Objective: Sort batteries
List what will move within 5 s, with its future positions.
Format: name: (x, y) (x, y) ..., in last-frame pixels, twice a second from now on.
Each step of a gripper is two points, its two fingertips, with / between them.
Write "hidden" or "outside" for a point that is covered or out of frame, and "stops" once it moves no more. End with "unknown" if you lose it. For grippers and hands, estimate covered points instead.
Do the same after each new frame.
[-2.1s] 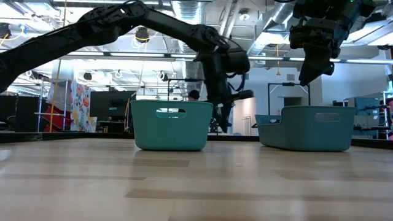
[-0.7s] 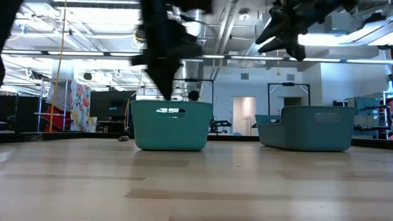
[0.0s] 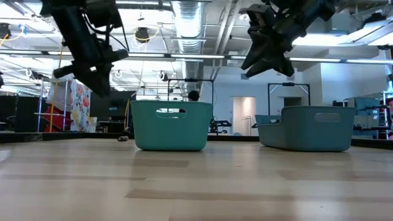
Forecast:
small dark battery: (123, 139) (126, 139) (128, 139) (126, 125) (122, 101) (157, 76) (174, 87) hidden hidden hidden hidden
robot's left gripper: (104, 97)/(108, 96) (115, 124)/(124, 124) (125, 143)/(134, 144) (122, 148)/(125, 148) (123, 103)/(125, 102) (151, 78)/(153, 77) (175, 111)/(178, 110) (169, 134)/(176, 134) (178, 117)/(190, 112) (174, 82)/(179, 75) (170, 72)/(169, 63)
robot's right gripper: (242, 68)/(246, 75) (243, 66)/(247, 73) (247, 71)/(251, 77) (247, 72)/(250, 79) (247, 72)/(250, 78) (246, 72)/(250, 78) (247, 72)/(251, 78) (248, 70)/(251, 77) (248, 70)/(251, 77) (263, 82)/(266, 88) (262, 73)/(262, 78)

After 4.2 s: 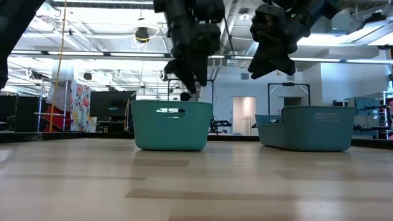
robot's left gripper: (193, 95)/(202, 88) (178, 83)/(181, 77) (149, 60)/(145, 49) (106, 67)/(95, 57) (101, 58)/(88, 50) (101, 63)/(88, 55) stops
robot's right gripper: (249, 71)/(252, 77) (264, 82)/(266, 87) (255, 64)/(255, 70) (243, 51)/(243, 59) (241, 54)/(242, 61) (248, 57)/(247, 63) (309, 66)/(302, 73) (317, 63)/(308, 69) (317, 42)/(310, 49) (328, 46)/(319, 55) (327, 50)/(318, 58)

